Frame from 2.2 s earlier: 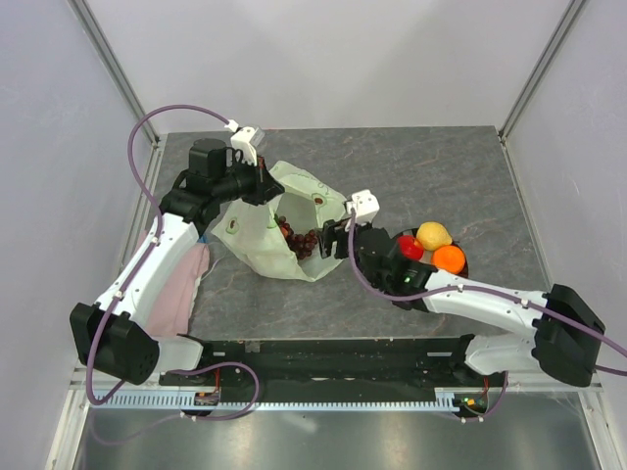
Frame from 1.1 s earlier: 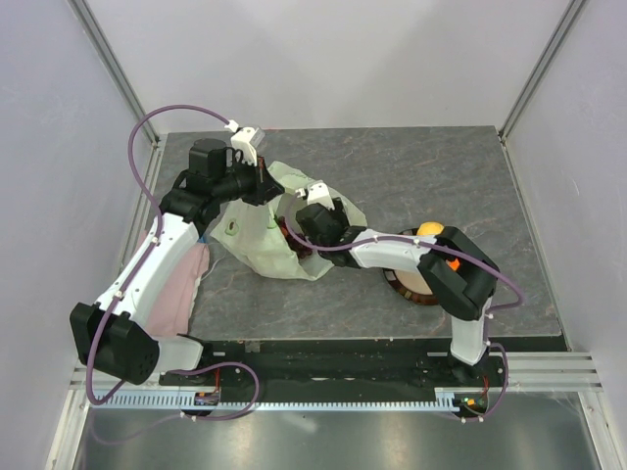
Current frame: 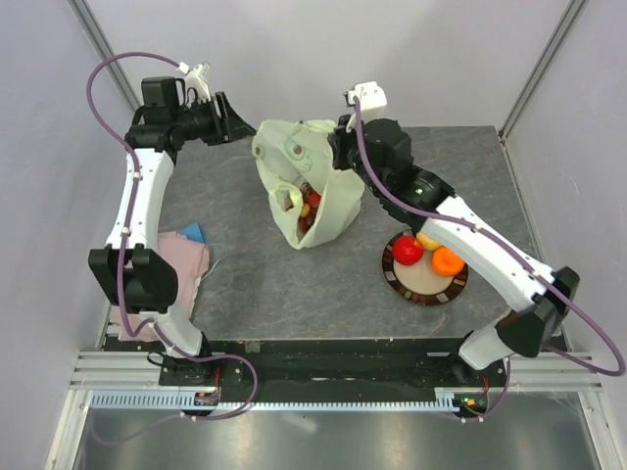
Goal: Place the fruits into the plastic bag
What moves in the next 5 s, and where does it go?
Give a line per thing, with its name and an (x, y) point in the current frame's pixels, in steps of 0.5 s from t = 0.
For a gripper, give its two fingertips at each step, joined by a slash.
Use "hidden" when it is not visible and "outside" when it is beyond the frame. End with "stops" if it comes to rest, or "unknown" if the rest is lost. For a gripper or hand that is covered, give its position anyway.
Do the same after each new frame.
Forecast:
pale green plastic bag: (309, 179) (328, 187) (331, 189) (327, 188) (304, 201) (298, 208) (298, 212) stops
bunch of dark grapes: (307, 220) (329, 228) (333, 230) (331, 225) (318, 216) (314, 218) stops
cluster of small red fruits: (308, 203) (320, 207) (324, 208) (319, 204) hidden hidden (294, 234) stops
robot's left gripper: (245, 133)/(256, 131) (278, 198)/(301, 207) (297, 220)/(321, 225) (306, 194)/(306, 194) (278, 165)/(278, 165) (273, 198)/(273, 198) (268, 201)/(268, 201) (262, 200)/(262, 200) stops
robot's right gripper: (331, 137)/(331, 137) (327, 172)/(327, 172) (333, 174)/(333, 174) (347, 160)/(347, 160) (361, 128)/(361, 128) (337, 160)/(357, 160) (352, 167)/(383, 160) (410, 218)/(442, 226) (437, 241)/(468, 257) (437, 260)/(467, 275) (436, 257)/(465, 271)

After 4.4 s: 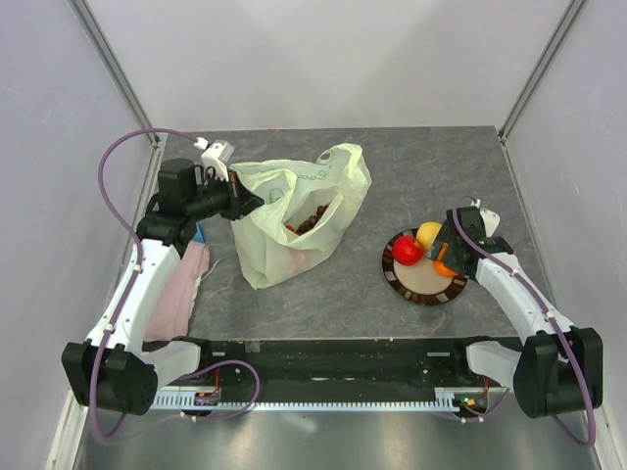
orange: (449, 262) (450, 264) (451, 265) (441, 258) (394, 210) (315, 204) (313, 202) (316, 218) (321, 224) (326, 226) (333, 227)
robot's right gripper: (437, 258)/(468, 273) (436, 256)/(466, 270) (439, 259)/(464, 271) (434, 255)/(459, 269) (371, 208)/(391, 210) (301, 210)/(326, 206) (303, 202)/(330, 199) (308, 226)/(334, 222) (313, 232)/(339, 228) (308, 232)/(339, 228) (308, 220)/(340, 215)

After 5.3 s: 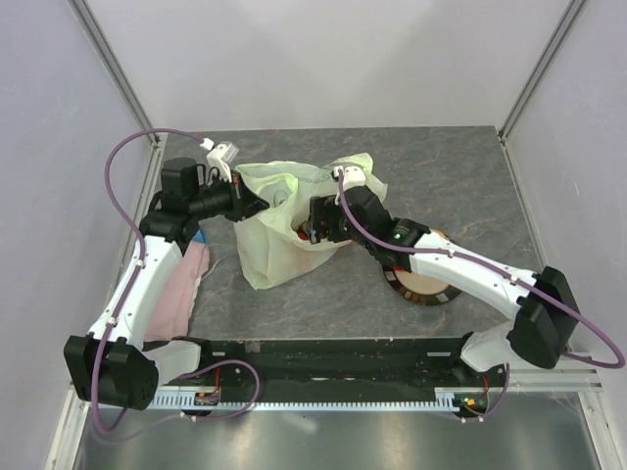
red apple: (402, 256) (402, 256) (402, 256) (401, 256) (400, 256) (399, 255) (387, 248) (345, 229) (315, 209) hidden hidden
robot's right gripper: (306, 226)/(336, 220) (307, 225)/(333, 213) (401, 197)/(428, 206) (397, 235)/(425, 245) (390, 244)/(418, 255) (391, 246)/(415, 256) (388, 235)/(413, 243) (326, 238)/(347, 229) (301, 209)/(328, 201) (307, 223)/(334, 215) (311, 227)/(341, 219)

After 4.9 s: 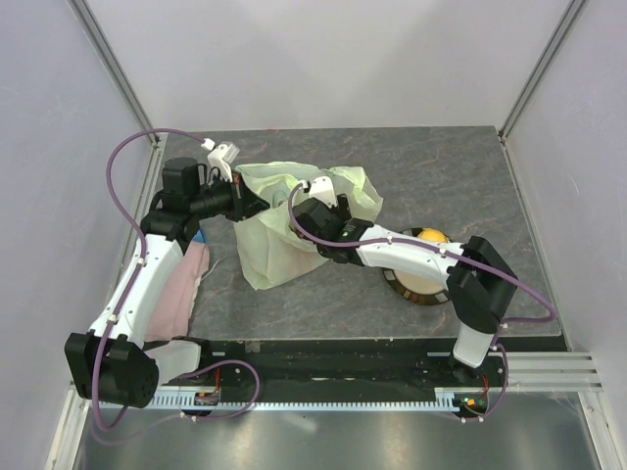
robot's right gripper: (311, 227)/(339, 220) (310, 227)/(341, 220) (314, 217)/(344, 211) (297, 223)/(323, 211) (329, 213)/(354, 201) (413, 176)/(443, 184) (444, 205)/(472, 219) (425, 230)/(455, 241) (419, 236)/(449, 245) (420, 238)/(446, 246) (422, 230)/(449, 239)

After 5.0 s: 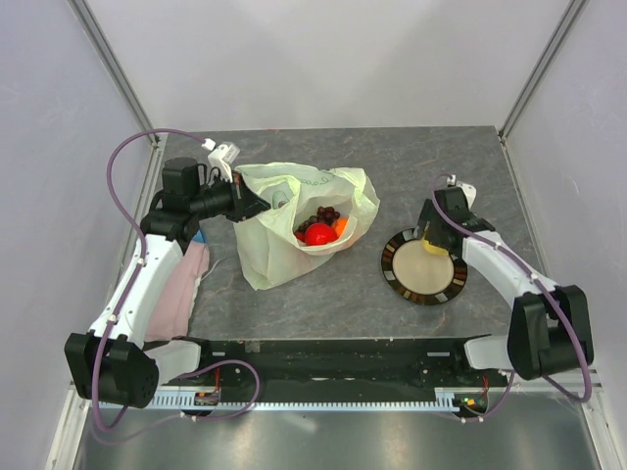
yellow pear: (436, 240) (409, 207) (355, 203) (313, 208) (312, 213) (307, 221) (303, 221) hidden (296, 220) stops
robot's right gripper: (422, 234)/(449, 243) (399, 194)/(425, 192) (336, 216)/(356, 200) (304, 213)/(331, 202) (303, 217)/(332, 210) (301, 226)/(329, 219) (299, 227)/(330, 218) (284, 234)/(311, 219) (284, 227)/(308, 207) (330, 200)/(357, 193) (333, 205)/(353, 200)

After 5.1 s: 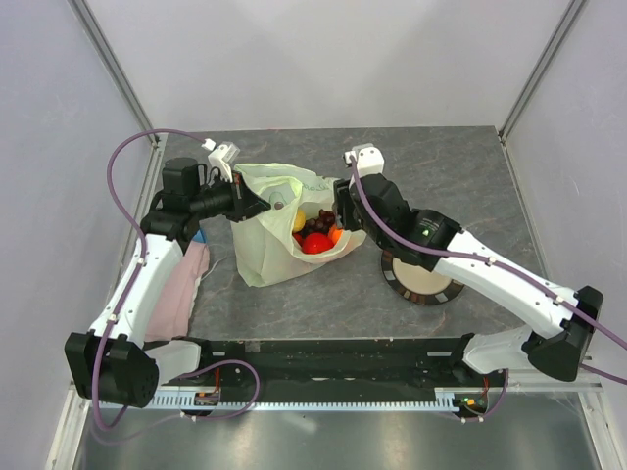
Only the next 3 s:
pale green plastic bag: (296, 221) (312, 191) (321, 195) stops
orange: (340, 237) (337, 228) (345, 238) (350, 245) (350, 246) stops
yellow pear: (296, 220) (314, 201) (332, 199) (342, 198) stops
bunch of dark grapes: (317, 225) hidden hidden (332, 220) stops
cluster of small red fruits: (296, 240) (293, 213) (302, 212) (307, 212) (308, 215) stops
robot's left gripper: (270, 205)/(270, 205) (268, 166)/(268, 166) (268, 169)/(268, 169) (268, 173)/(275, 172) (253, 167)/(270, 168) (221, 164)/(246, 162) (210, 177)/(239, 177)
robot's right gripper: (337, 205)/(349, 202) (365, 127)/(365, 127) (380, 133)/(380, 133) (372, 144)/(377, 143) (352, 157)/(386, 148) (393, 149)/(431, 142) (441, 170)/(476, 178)

